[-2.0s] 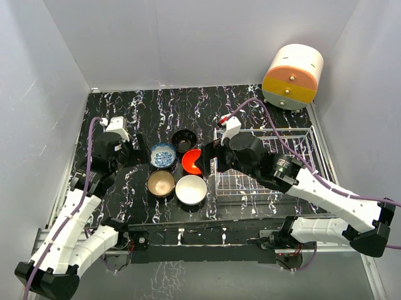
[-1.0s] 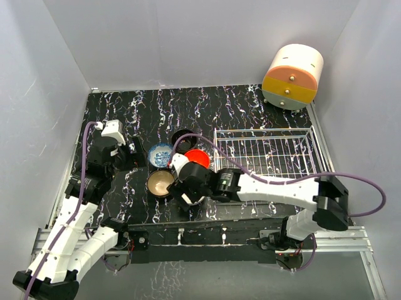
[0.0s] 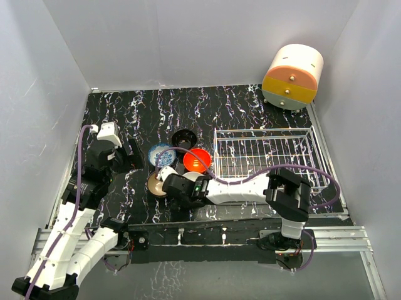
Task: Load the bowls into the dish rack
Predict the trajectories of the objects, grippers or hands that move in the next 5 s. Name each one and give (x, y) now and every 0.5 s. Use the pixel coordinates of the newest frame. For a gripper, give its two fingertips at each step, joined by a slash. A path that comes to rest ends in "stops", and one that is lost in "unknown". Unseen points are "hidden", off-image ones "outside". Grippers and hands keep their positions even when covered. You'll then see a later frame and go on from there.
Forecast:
white bowl: (192, 186) (187, 184) (227, 135) (237, 144) (236, 155) (234, 161) (234, 163) (236, 162) (240, 155) (238, 155) (237, 156)
robot's right gripper: (182, 197)/(183, 196) (170, 195)/(170, 193) (216, 135)/(217, 134) (236, 139)/(237, 140) (234, 147)/(234, 147) (233, 152)/(233, 153) (233, 152)/(233, 153) (235, 152)/(234, 153) (236, 140)/(236, 142) (236, 145)/(236, 147) (236, 146)/(236, 147)

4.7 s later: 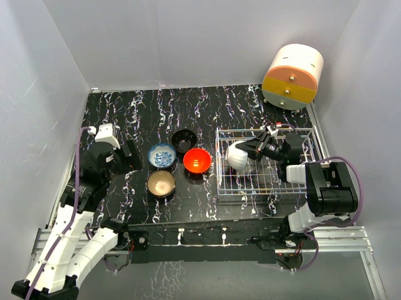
white bowl: (237, 155) (236, 157) (237, 163) (244, 173) (249, 178) (249, 179) (250, 179) (252, 179) (264, 177) hidden hidden
robot's right gripper: (236, 146)/(236, 147) (236, 149)/(236, 150) (243, 145)/(244, 148) (248, 153)/(249, 157) (253, 147)/(259, 154) (241, 146)/(252, 148) (223, 165)/(236, 164) (229, 173)/(243, 173) (249, 168)/(262, 171) (272, 165)/(283, 170) (282, 161)/(292, 167)

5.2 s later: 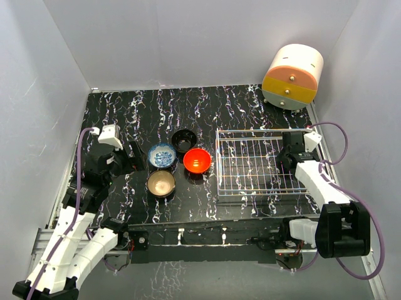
brown bowl with tan interior: (161, 184) (161, 184) (161, 184) (161, 184) (161, 184) (161, 184) hidden hidden hidden (165, 172) (210, 136)
robot's left gripper: (123, 157)/(146, 155) (124, 157)/(146, 154) (125, 157)/(147, 155) (126, 157)/(148, 154) (116, 150)/(139, 147) (95, 149)/(120, 143) (81, 155)/(107, 146) (79, 158)/(104, 149) (77, 159)/(103, 150) (76, 159)/(102, 149) (79, 157)/(105, 148)
robot's right gripper: (285, 158)/(295, 165) (287, 150)/(297, 157) (291, 150)/(301, 157) (268, 139)/(282, 146) (193, 155)/(207, 149) (164, 192)/(174, 181) (149, 197)/(157, 186) (153, 198)/(157, 192) (152, 196)/(154, 194) (161, 181)/(161, 180) (208, 136)/(209, 136)

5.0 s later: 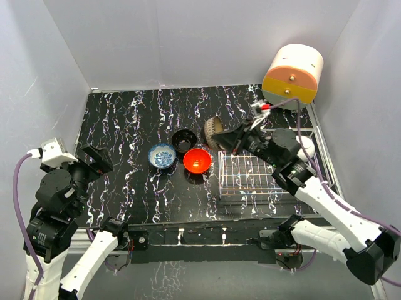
brown bowl with tan interior: (212, 134) (241, 141) (236, 150) (236, 159) (241, 158) (245, 157) (250, 161) (252, 165) stops
robot's left gripper: (80, 157)/(105, 148) (82, 156)/(107, 147) (82, 156)/(108, 147) (82, 155)/(108, 147) (84, 154)/(109, 146) (84, 154)/(110, 145) (84, 154)/(110, 145) (85, 154)/(110, 145) (86, 153)/(112, 144) (97, 151)/(121, 144) (102, 151)/(126, 145)
robot's right gripper: (213, 134)/(213, 134) (243, 135)/(244, 135) (242, 143)/(242, 143) (241, 151)/(241, 151) (249, 150)/(249, 150) (253, 149)/(253, 150) (261, 150)/(262, 152) (266, 154)/(268, 157) (269, 157)/(272, 162) (247, 134)/(255, 137) (238, 155)/(246, 157)

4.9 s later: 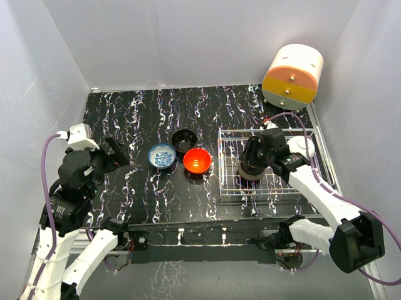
brown bowl with tan interior: (252, 167) (251, 167) (269, 168) (284, 169) (284, 169) (286, 170) (294, 175) (301, 176) (304, 177) hidden (305, 177)
robot's left gripper: (102, 151)/(126, 145) (103, 152)/(127, 146) (103, 154)/(127, 148) (101, 155)/(125, 149) (101, 155)/(125, 149) (101, 156)/(125, 150) (101, 157)/(125, 151) (99, 158)/(124, 152) (100, 159)/(124, 153) (85, 151)/(110, 143) (69, 156)/(95, 146)
robot's right gripper: (240, 157)/(248, 159) (236, 155)/(244, 157) (248, 160)/(257, 162) (265, 160)/(274, 163) (261, 151)/(270, 154) (270, 150)/(278, 153) (282, 160)/(289, 164) (289, 158)/(296, 163) (253, 130)/(263, 132) (174, 157)/(183, 150) (149, 164)/(155, 155)

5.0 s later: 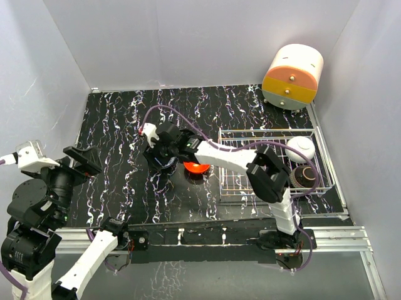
blue and white patterned bowl: (162, 156) (162, 156) hidden (157, 166) (186, 164) (224, 162) (240, 161) (240, 164) (242, 164) (245, 163) (247, 164)
robot's left gripper: (69, 156)/(95, 147) (67, 159)/(93, 148) (66, 160)/(92, 150) (65, 161)/(91, 151) (67, 157)/(94, 147) (76, 149)/(102, 141) stops
robot's right gripper: (148, 165)/(154, 156) (148, 170)/(156, 159) (154, 165)/(156, 163) (147, 175)/(148, 174) (205, 130)/(205, 130) (243, 148)/(243, 149) (243, 152)/(243, 153) (242, 154)/(242, 155) (247, 153)/(247, 156) (254, 151)/(256, 156) (258, 154)/(262, 162)

